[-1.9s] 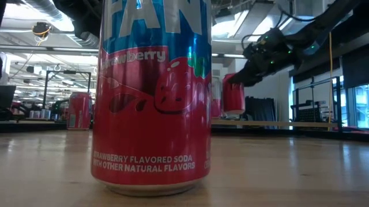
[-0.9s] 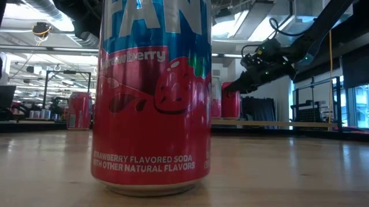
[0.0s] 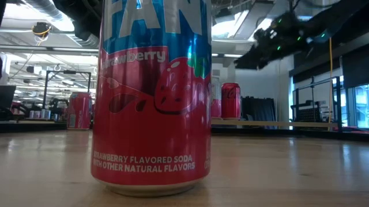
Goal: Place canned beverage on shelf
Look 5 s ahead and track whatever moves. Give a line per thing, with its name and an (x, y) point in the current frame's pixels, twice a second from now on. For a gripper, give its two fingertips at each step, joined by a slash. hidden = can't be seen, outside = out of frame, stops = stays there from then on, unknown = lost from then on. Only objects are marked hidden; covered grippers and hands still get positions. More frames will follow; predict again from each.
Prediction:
robot's left gripper: (189, 90)/(201, 86) (187, 81)/(197, 75) (166, 49)/(169, 31) (171, 37)/(173, 13) (72, 45)/(82, 21) outside outside outside outside (85, 36)/(88, 23) (152, 53)/(146, 47)
robot's right gripper: (234, 61)/(235, 67) (240, 30)/(230, 43) (257, 46)/(232, 57) (251, 54)/(228, 63) (252, 57)/(228, 63) (245, 45)/(222, 49) (249, 44)/(223, 47) (258, 54)/(229, 60) (262, 59)/(233, 67) (269, 69)/(240, 78) (272, 89)/(241, 95)

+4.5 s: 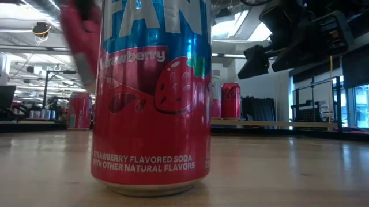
robot's left gripper: (85, 36)/(88, 23) (152, 53)/(146, 47) (159, 75)/(149, 70) (174, 77)/(163, 71) (181, 77)/(172, 72) (176, 90)/(161, 92) (163, 66)/(154, 62) (138, 69)/(134, 66) (152, 96)/(156, 91) (150, 98)/(156, 96) (150, 98)/(156, 96)
robot's right gripper: (269, 69)/(240, 78) (272, 89)/(241, 95) (278, 95)/(248, 103) (277, 94)/(247, 102) (276, 94)/(247, 102) (275, 92)/(246, 101) (265, 88)/(238, 96) (226, 80)/(210, 86) (187, 44)/(176, 59) (173, 77)/(168, 86) (171, 84)/(167, 90)

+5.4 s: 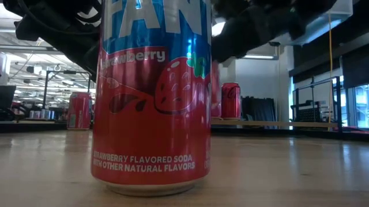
red Coca-Cola can: (205, 78) (240, 80) (238, 87) (236, 95) (235, 99) stops
robot's right gripper: (195, 56)/(191, 61) (233, 68)/(234, 71) (230, 82)/(234, 85) (226, 88)/(232, 91) (225, 85)/(233, 88) (248, 59)/(252, 67) (306, 48)/(312, 58) (368, 66)/outside outside outside outside

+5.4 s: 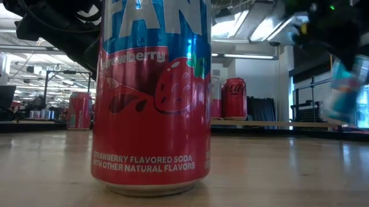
blue and silver Red Bull can: (345, 90) (278, 78) (265, 85) (262, 93) (258, 99) stops
robot's left gripper: (151, 97)/(157, 93) (151, 97)/(157, 93) (151, 97)/(157, 93) (151, 97)/(157, 93) (152, 97)/(157, 93) (152, 97)/(157, 94) (152, 97)/(157, 93) (152, 97)/(157, 93) (155, 93)/(161, 87) (153, 93)/(158, 85) (153, 90)/(158, 82)
robot's right gripper: (350, 71)/(351, 74) (278, 61)/(279, 62) (272, 81)/(271, 80) (267, 84)/(266, 83) (264, 88)/(263, 87) (261, 89)/(259, 86) (255, 76)/(254, 73) (285, 45)/(282, 50) outside outside outside

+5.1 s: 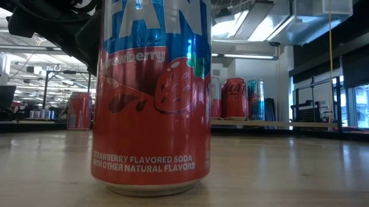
blue and silver Red Bull can: hidden hidden hidden (296, 85) (294, 98) (291, 106) (290, 106) (290, 106) (294, 105) stops
robot's left gripper: (153, 90)/(158, 82) (153, 90)/(158, 82) (153, 91)/(158, 82) (161, 79)/(166, 66) (167, 71)/(174, 55) stops
robot's right gripper: outside outside outside (332, 68)/(315, 74) (302, 89)/(281, 89) (304, 93)/(275, 94) (310, 62)/(277, 70) (286, 61)/(289, 70) (284, 65)/(287, 74) (284, 58)/(288, 71) (286, 79)/(290, 87)

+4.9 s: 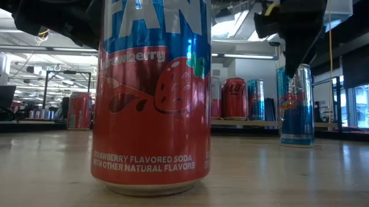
blue and silver Red Bull can: (295, 106) (296, 106) (273, 83) (263, 88) (260, 91) (258, 98) stops
robot's left gripper: (168, 68)/(173, 53) (168, 68)/(173, 53) (167, 68)/(172, 53) (167, 68)/(172, 53) (168, 68)/(172, 54) (168, 67)/(172, 54) (168, 67)/(172, 54) (170, 65)/(171, 49) (140, 65)/(129, 32) (117, 83)/(72, 29) (108, 89)/(37, 30)
robot's right gripper: (286, 76)/(290, 85) (291, 80)/(289, 83) (273, 64)/(268, 64) (263, 72)/(260, 73) (261, 76)/(257, 78) (258, 83)/(255, 84) (262, 66)/(255, 70) (259, 27)/(245, 47) (276, 32)/(242, 54) outside/(230, 0) outside/(178, 28)

